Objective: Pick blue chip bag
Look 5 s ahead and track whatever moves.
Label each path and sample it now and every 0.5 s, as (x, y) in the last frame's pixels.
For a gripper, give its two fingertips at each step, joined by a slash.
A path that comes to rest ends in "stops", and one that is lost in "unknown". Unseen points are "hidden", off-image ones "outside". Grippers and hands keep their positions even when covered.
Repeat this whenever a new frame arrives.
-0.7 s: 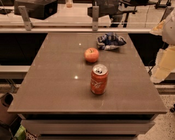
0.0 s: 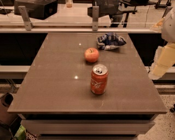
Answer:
robot gripper with yellow fingers: (152, 77)/(151, 29) (145, 70)/(147, 25) (137, 63)/(144, 22) (131, 56)/(141, 18) (123, 51)/(135, 16) (116, 50)/(124, 21) (113, 50)/(119, 29) (112, 49)/(116, 32) (111, 49)/(115, 35) (110, 48)/(113, 38) (109, 46)/(111, 41)

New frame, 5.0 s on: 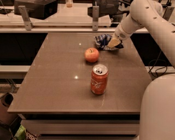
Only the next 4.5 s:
blue chip bag: (109, 42) (108, 42) (108, 41) (108, 40) (107, 39) (107, 37) (106, 34) (105, 31) (104, 27) (103, 24)
robot gripper with yellow fingers: (109, 46)/(111, 41) (109, 46)/(110, 42) (108, 45)/(110, 42) (108, 43)/(110, 40) (108, 41)/(109, 39) (108, 39)/(109, 37) (107, 37)/(108, 35) (106, 34)/(107, 32) (105, 30)/(106, 27) (105, 27)/(106, 24)

